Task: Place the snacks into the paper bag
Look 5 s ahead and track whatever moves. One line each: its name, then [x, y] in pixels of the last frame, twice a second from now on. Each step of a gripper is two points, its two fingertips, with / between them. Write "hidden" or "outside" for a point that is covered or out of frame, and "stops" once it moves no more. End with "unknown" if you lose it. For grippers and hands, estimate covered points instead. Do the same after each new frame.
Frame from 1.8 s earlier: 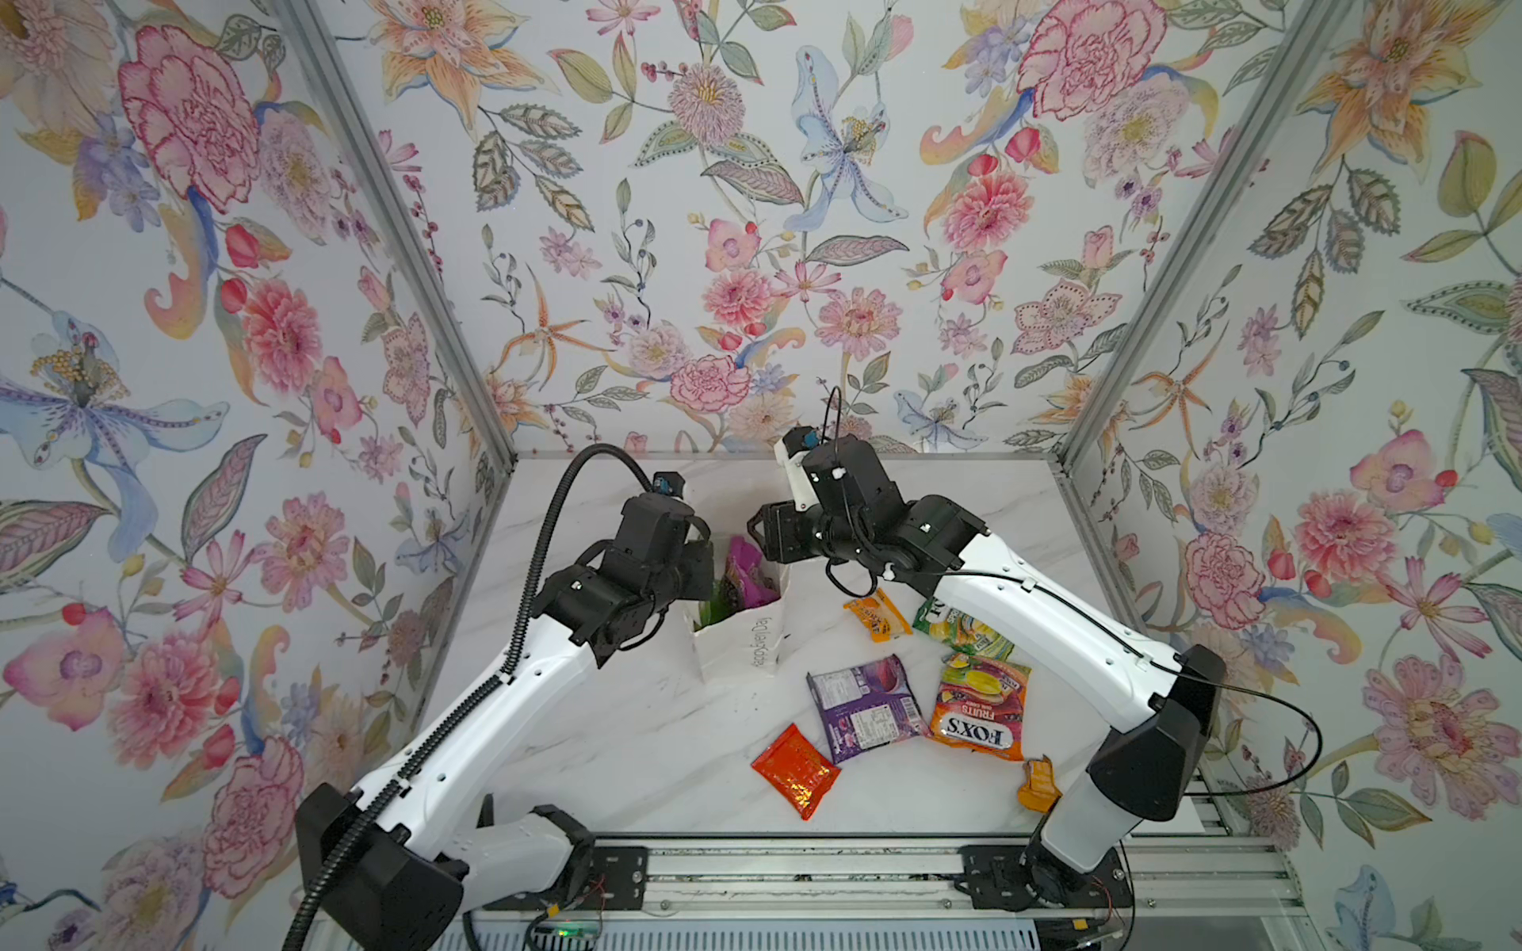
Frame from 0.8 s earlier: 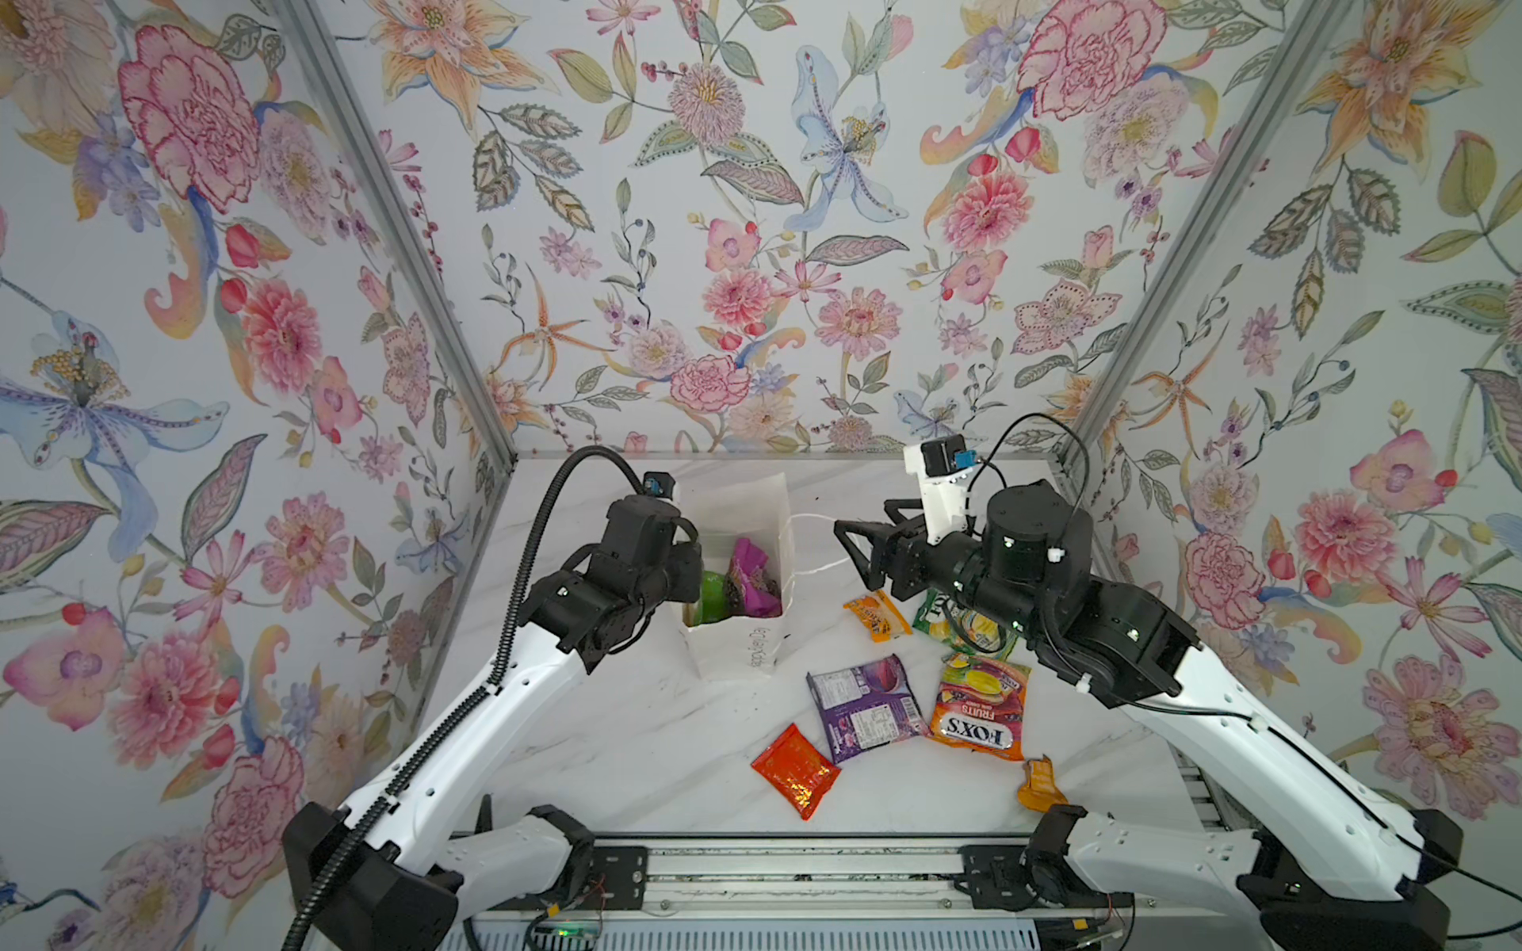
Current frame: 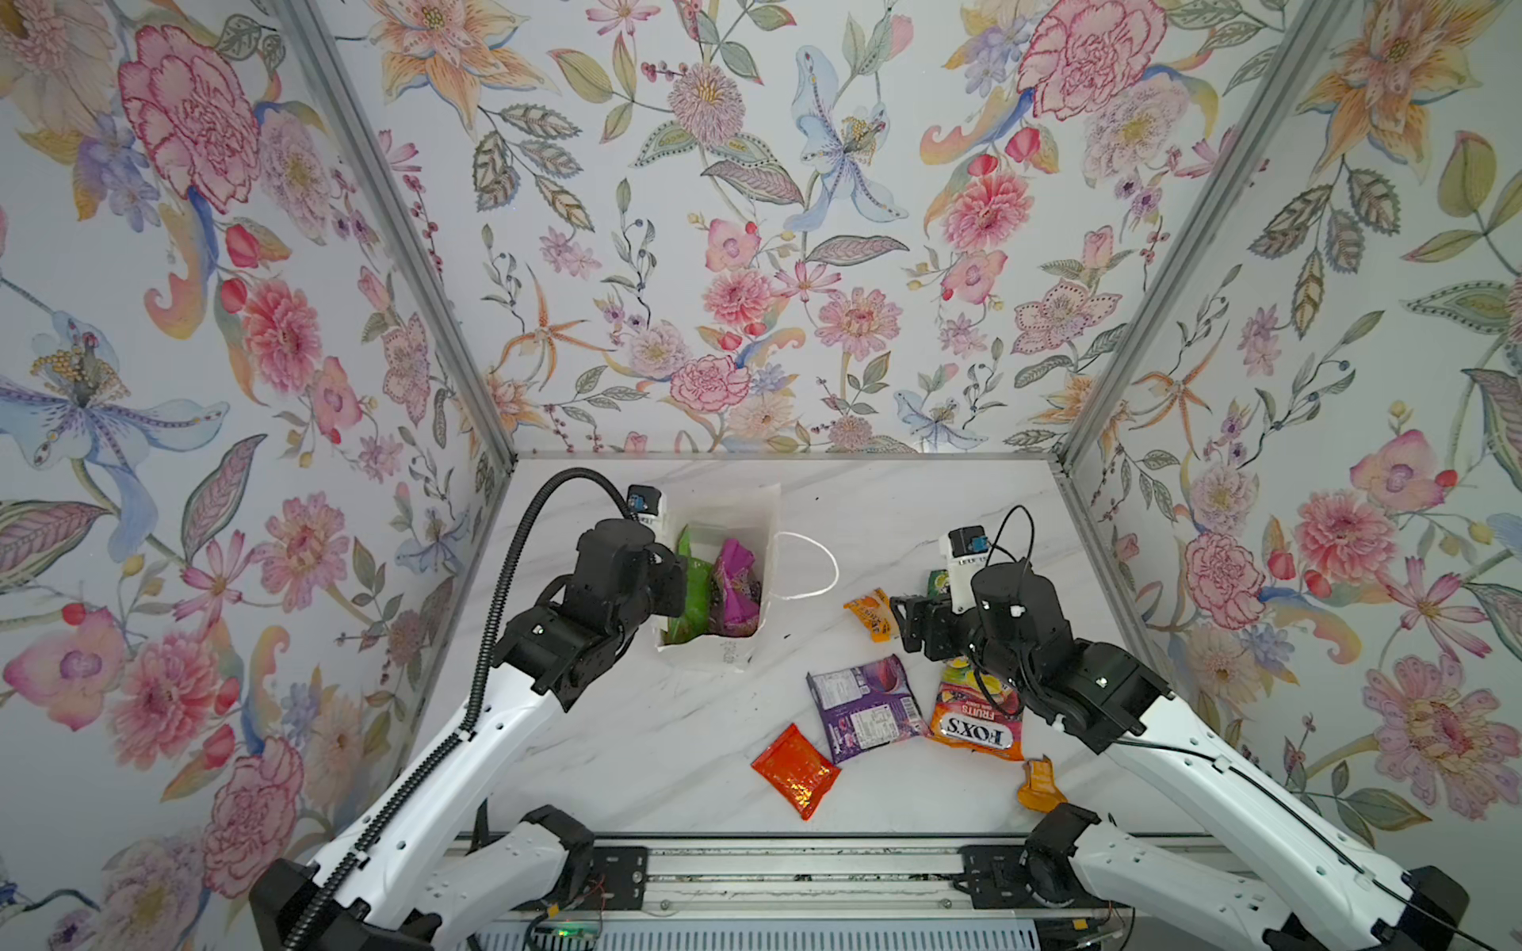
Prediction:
orange Fox's candy packet: [980, 706] [980, 706] [980, 706] [980, 706] [973, 704] [970, 704] [970, 700] [956, 686] [938, 675] stops
robot's right gripper: [893, 602]/[946, 594] [894, 662]/[945, 666] [901, 699]/[951, 710] [933, 715]/[986, 738] [901, 703]/[944, 725] [906, 673]/[951, 691] [941, 704]/[1001, 735] [888, 700]/[942, 723] [848, 693]/[903, 688] [800, 731]/[849, 713] [809, 729]/[842, 717]

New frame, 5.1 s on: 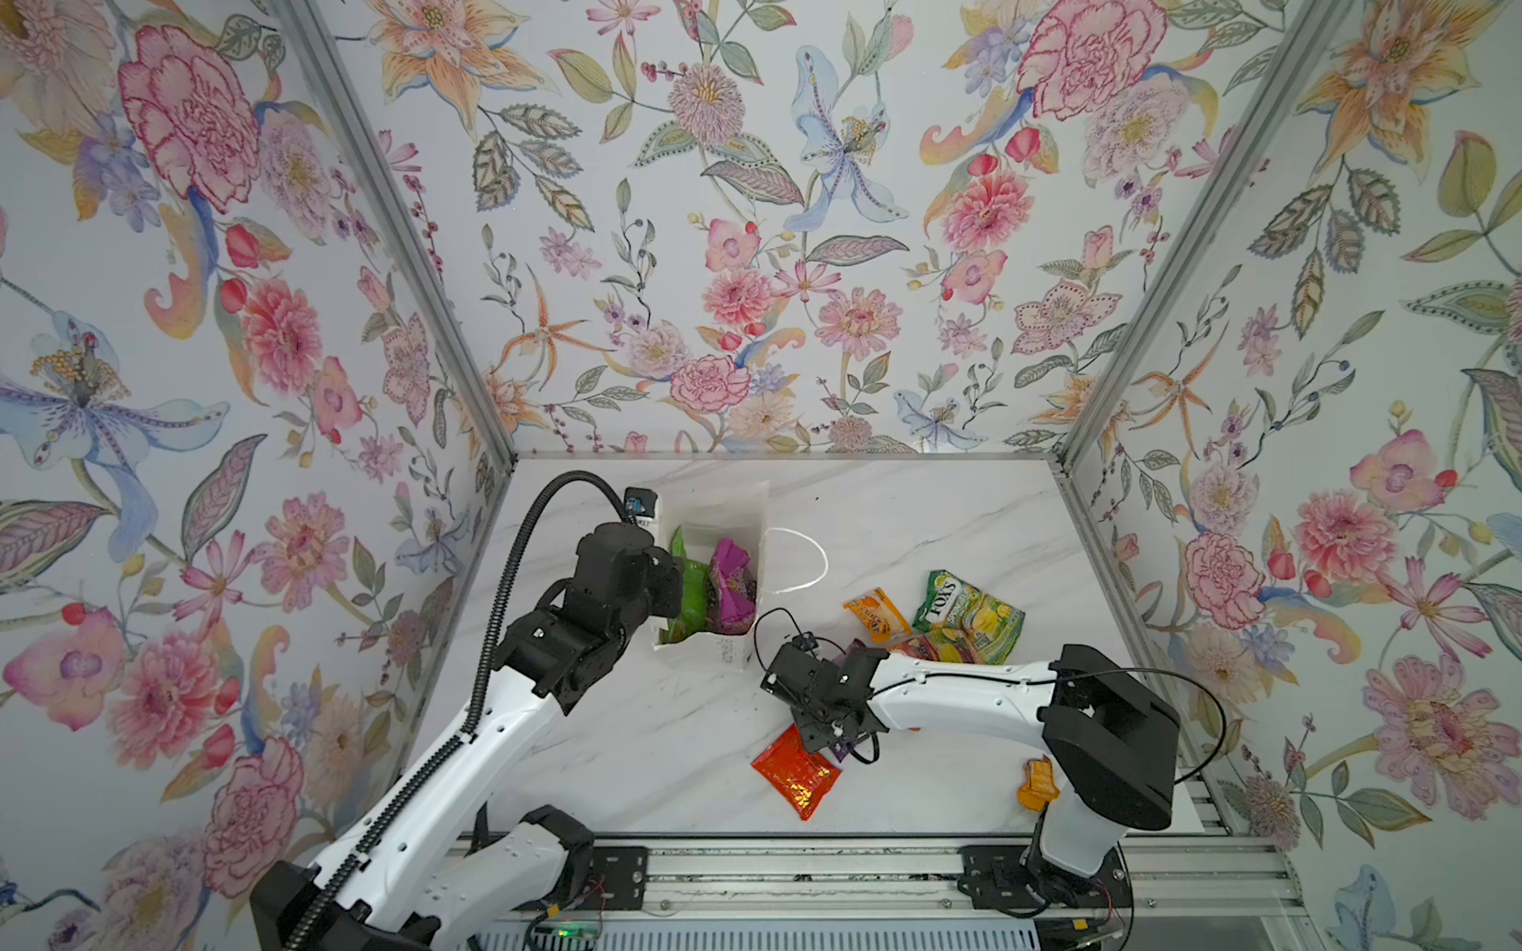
purple Fox's candy packet: [844, 699] [844, 697] [861, 674] [876, 648] [894, 624] [889, 577] [877, 495] [797, 473] [731, 508] [722, 532] [730, 549]
robot's right gripper: [809, 729]/[841, 716] [822, 719]/[831, 715] [841, 701]/[844, 700] [862, 666]/[866, 665] [897, 632]/[900, 632] [900, 576]/[903, 576] [885, 493]/[888, 493] [799, 474]/[801, 474] [737, 506]/[739, 506] [720, 535]/[723, 535] [733, 544]/[735, 544]

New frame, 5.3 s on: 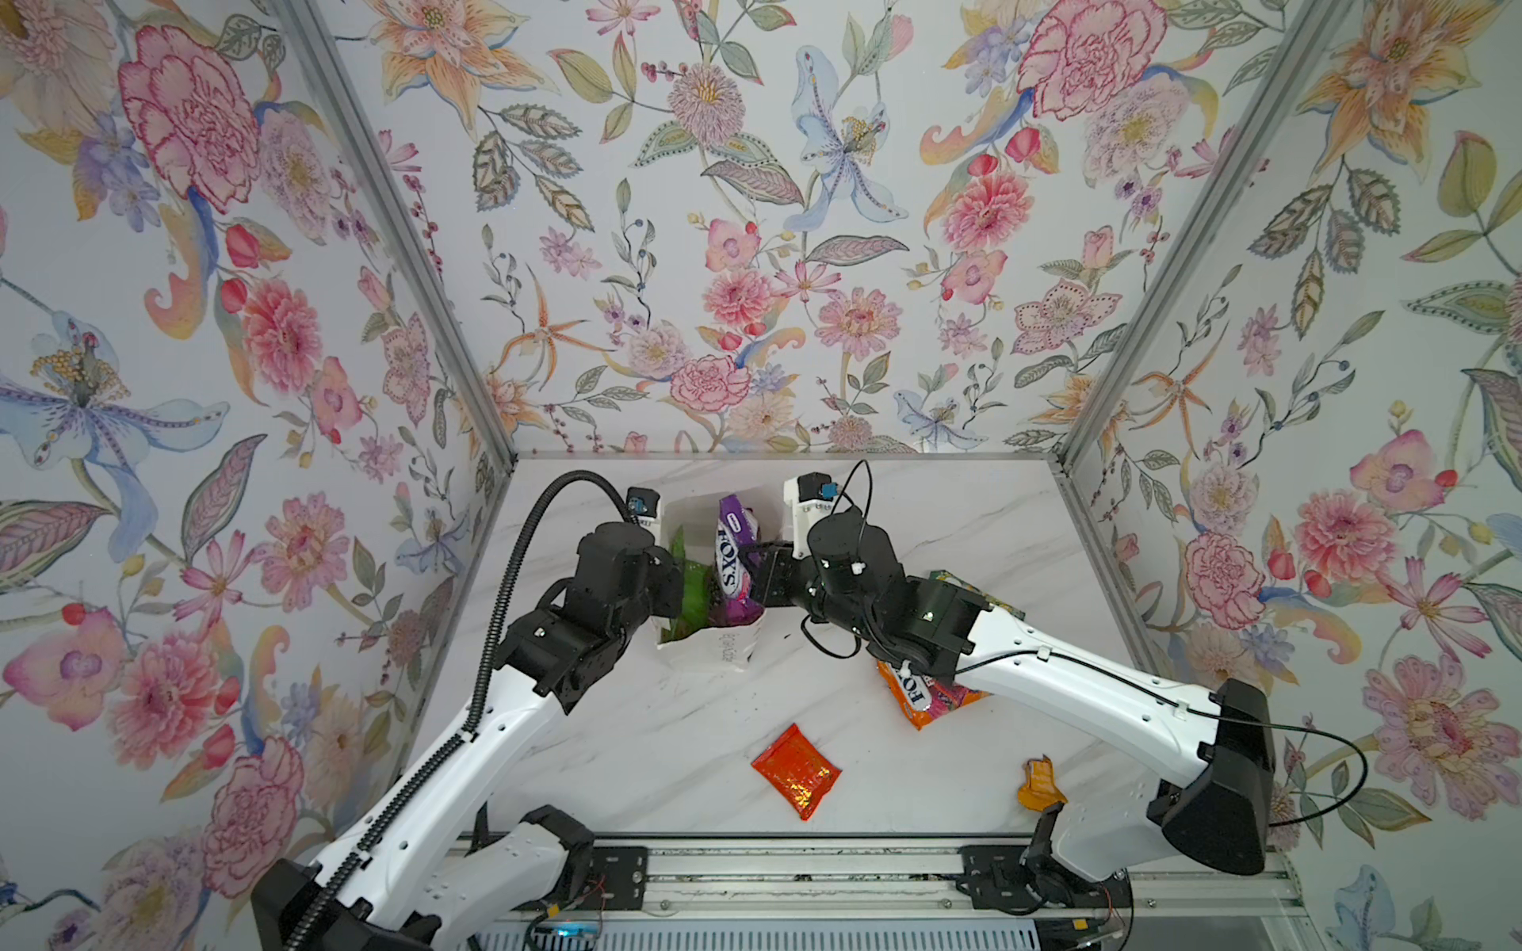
white paper bag: [716, 578] [718, 578] [718, 578] [718, 578] [723, 578] [728, 579] [738, 579] [754, 578] stops
purple Fox's candy packet: [737, 556] [737, 562] [735, 563] [733, 554] [745, 553] [752, 550] [759, 544] [783, 544] [806, 544] stops
robot's left gripper: [667, 558]/[667, 558] [667, 558]/[667, 558] [667, 558]/[667, 558] [667, 559]/[667, 559] [679, 550]/[679, 550] [684, 549]/[684, 549] [703, 522]/[703, 522] [721, 527]/[721, 527] [721, 532]/[721, 532] [717, 537]/[717, 537] [710, 546]/[710, 546]
robot's right gripper: [741, 551]/[744, 551] [740, 560]/[744, 560] [741, 557]/[747, 557] [739, 547]/[755, 547] [748, 521]/[792, 516] [781, 540]/[827, 535] [763, 546]/[765, 546] [847, 540]/[849, 540] [839, 546]/[840, 546] [818, 543]/[848, 544] [876, 522]/[938, 519]

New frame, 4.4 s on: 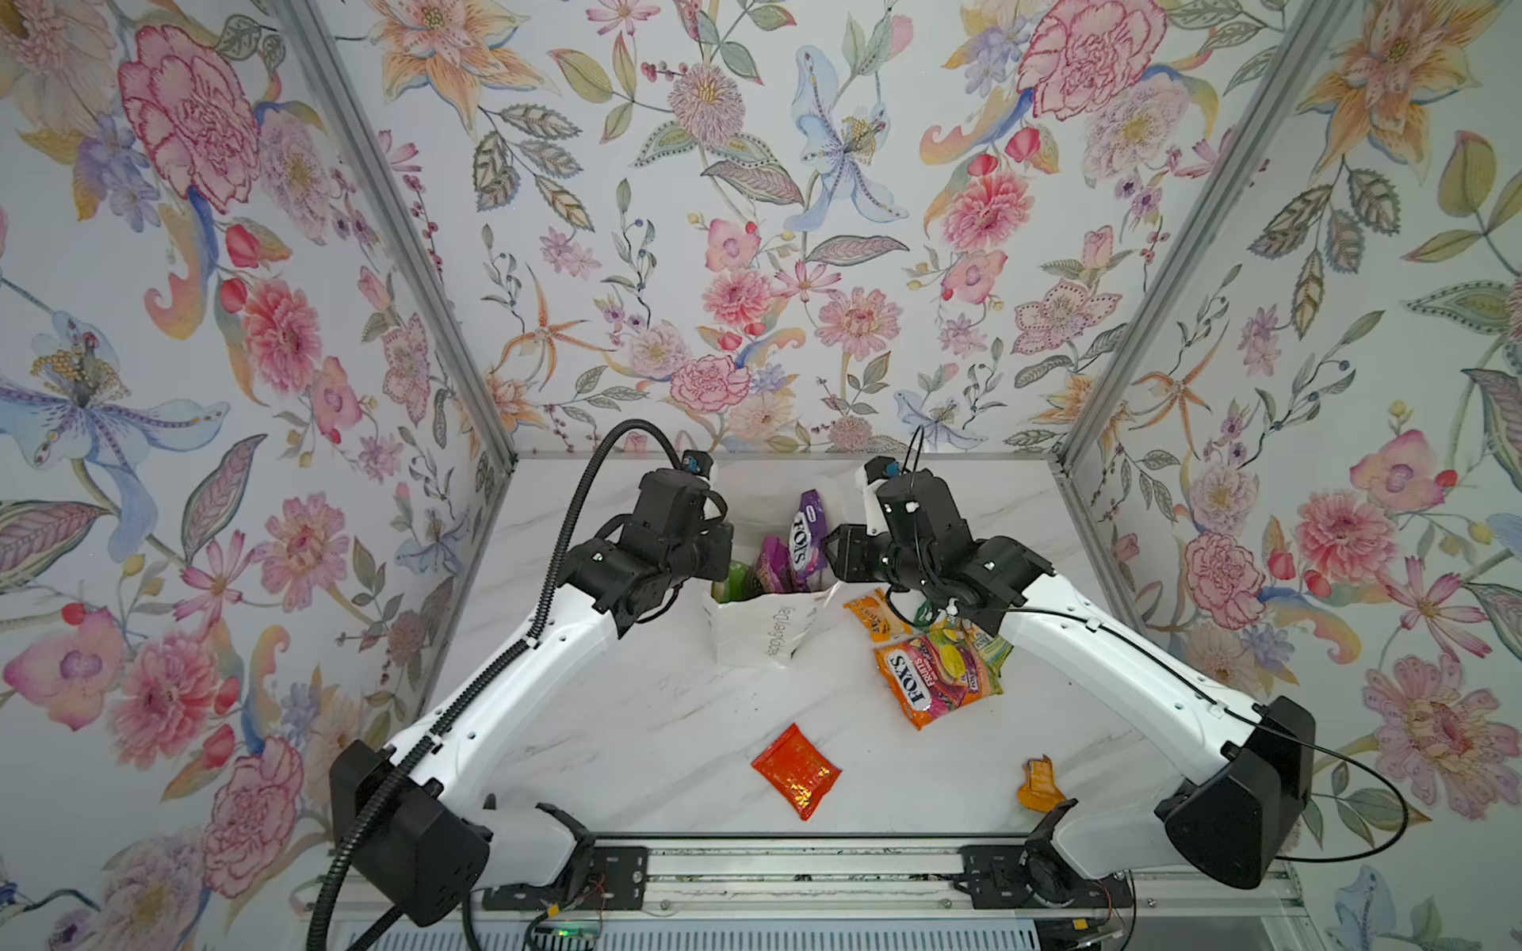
robot's right gripper: [821, 544]/[843, 545] [853, 520]/[910, 518] [928, 588]/[994, 596] [936, 642]/[1000, 659] [890, 681]/[955, 680] [876, 702]/[934, 693] [861, 705]/[905, 695] [854, 678]/[902, 669] [873, 686]/[899, 680] [888, 684]/[892, 683] [897, 679]/[900, 679]

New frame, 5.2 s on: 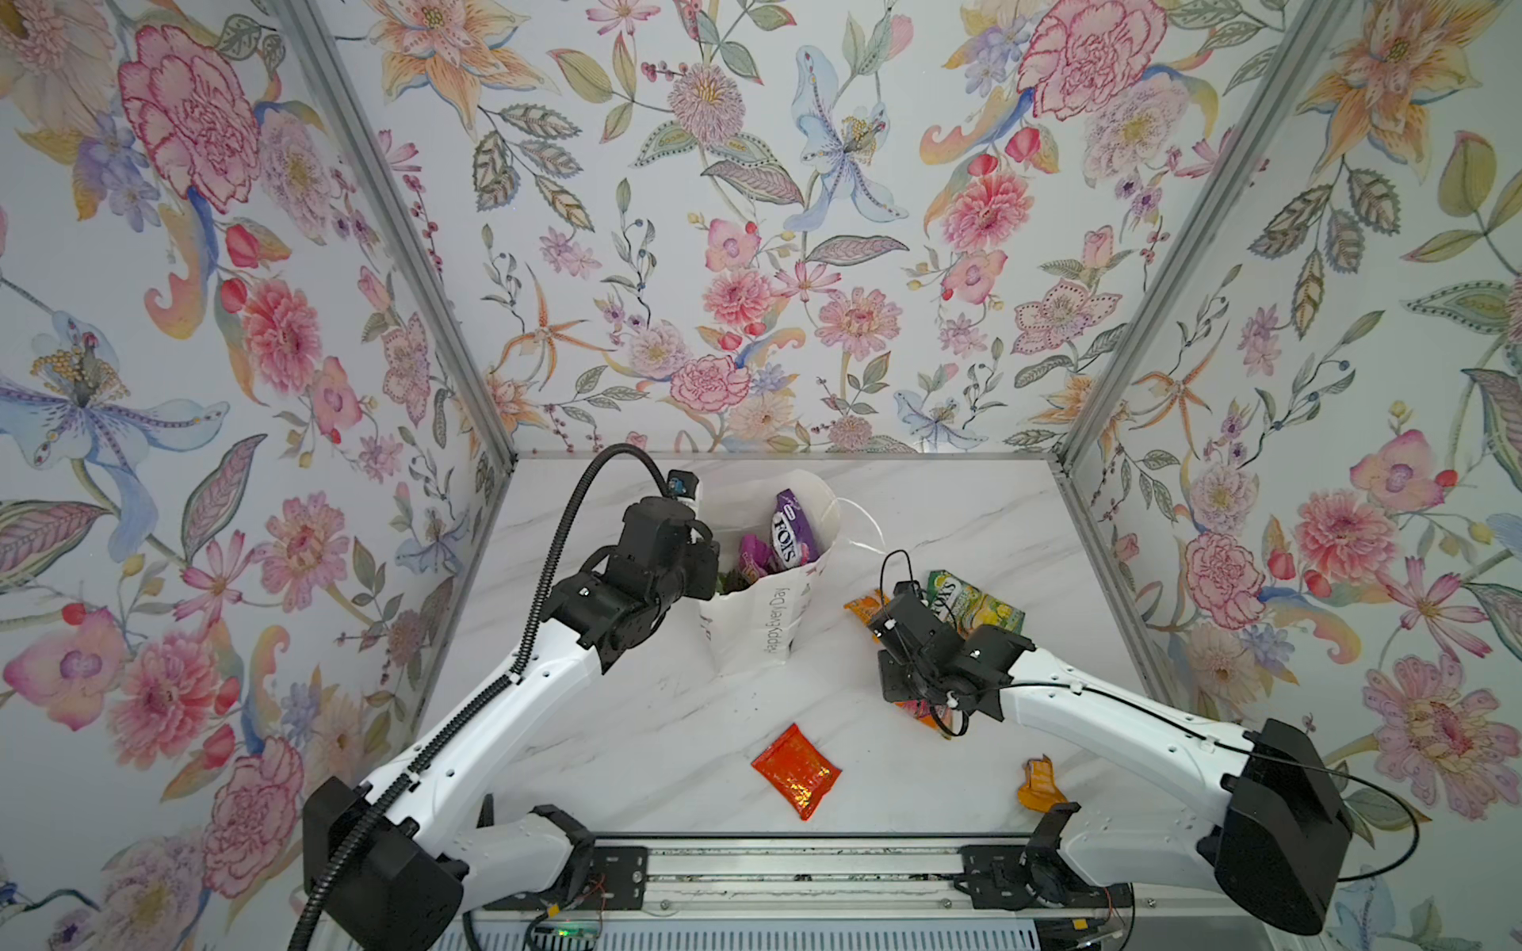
orange Fox's candy packet: [935, 673] [916, 656] [923, 621] [944, 544] [904, 484] [826, 461] [779, 463] [754, 483] [755, 497] [756, 510] [755, 518]
robot's right gripper: [900, 669]/[902, 668] [908, 647]/[909, 647] [931, 614]/[932, 614] [951, 540]/[952, 540] [934, 458]/[935, 458] [841, 430]/[842, 430] [775, 463]/[776, 463] [760, 477]/[761, 476] [745, 488]/[746, 488] [754, 500]/[755, 500] [759, 521]/[760, 521]

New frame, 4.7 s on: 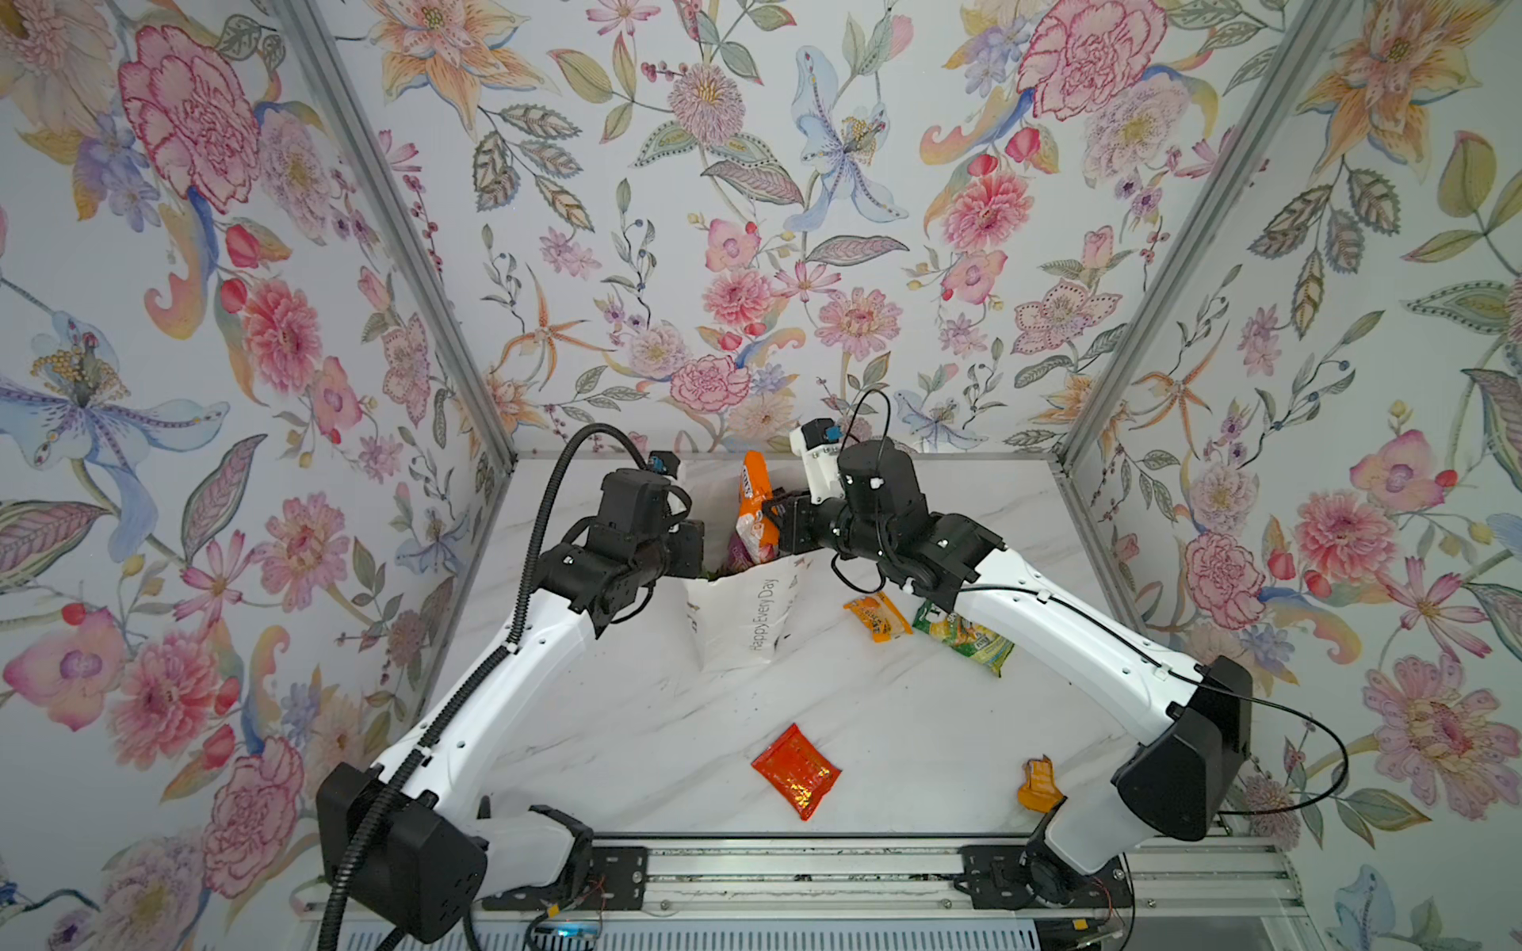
orange Fox's candy packet: [756, 516] [754, 520] [751, 524] [752, 528] [766, 529] [780, 530] [782, 541] [782, 555] [779, 564] stops
robot's right gripper: [763, 507]/[764, 506] [761, 521]/[762, 521] [741, 522]/[742, 522] [763, 519]/[767, 519] [785, 507]/[817, 505] [831, 492]/[862, 491] [823, 509]/[833, 508] [776, 523]/[777, 522] [851, 528]/[852, 528] [819, 530]/[821, 530] [825, 514]/[864, 512]

